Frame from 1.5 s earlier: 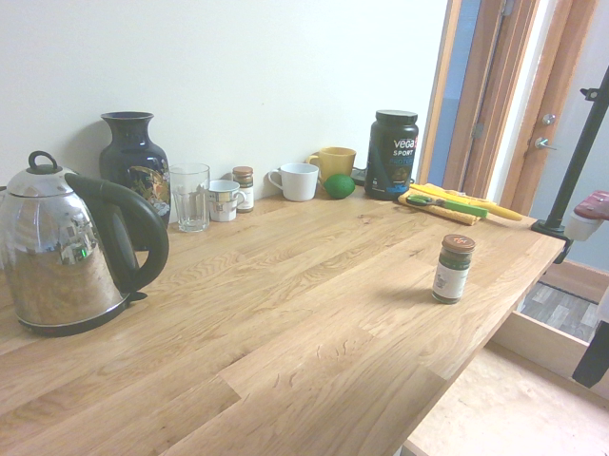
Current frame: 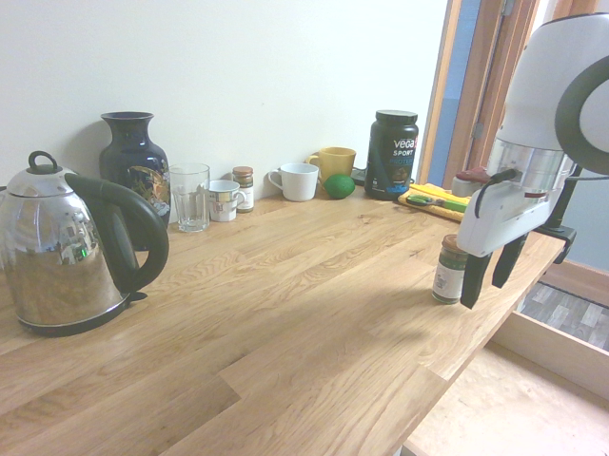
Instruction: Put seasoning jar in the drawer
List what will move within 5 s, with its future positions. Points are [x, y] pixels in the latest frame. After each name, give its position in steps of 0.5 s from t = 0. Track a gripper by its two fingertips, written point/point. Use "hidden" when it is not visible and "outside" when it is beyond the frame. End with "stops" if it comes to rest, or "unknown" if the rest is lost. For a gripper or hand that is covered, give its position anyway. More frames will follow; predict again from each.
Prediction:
seasoning jar with green herbs and copper lid: [452, 270] [452, 270] [452, 270] [452, 270] [452, 269] [450, 268] [454, 259] [515, 278] [599, 336] [601, 378] [600, 407]
white robot gripper with black fingers: [467, 306]/[498, 286] [447, 311]/[479, 291] [440, 308]/[472, 290] [440, 304]/[469, 290] [440, 301]/[465, 290] [439, 300]/[460, 289] [442, 292]/[463, 282] [506, 314]/[521, 300] [599, 380]/[607, 362] [600, 420]/[607, 400] [598, 435]/[607, 423]

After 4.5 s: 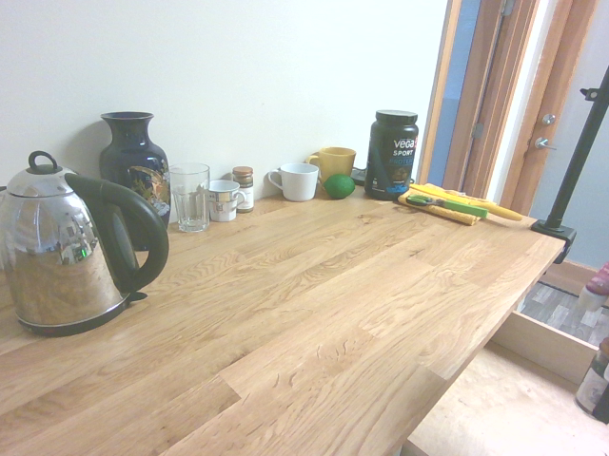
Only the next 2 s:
seasoning jar with green herbs and copper lid: [601, 378] [600, 407] [598, 435] [597, 451] hidden
white robot gripper with black fingers: [600, 420]/[607, 400] [598, 435]/[607, 423] [596, 450]/[607, 447] [590, 454]/[607, 454] [585, 454]/[607, 453]

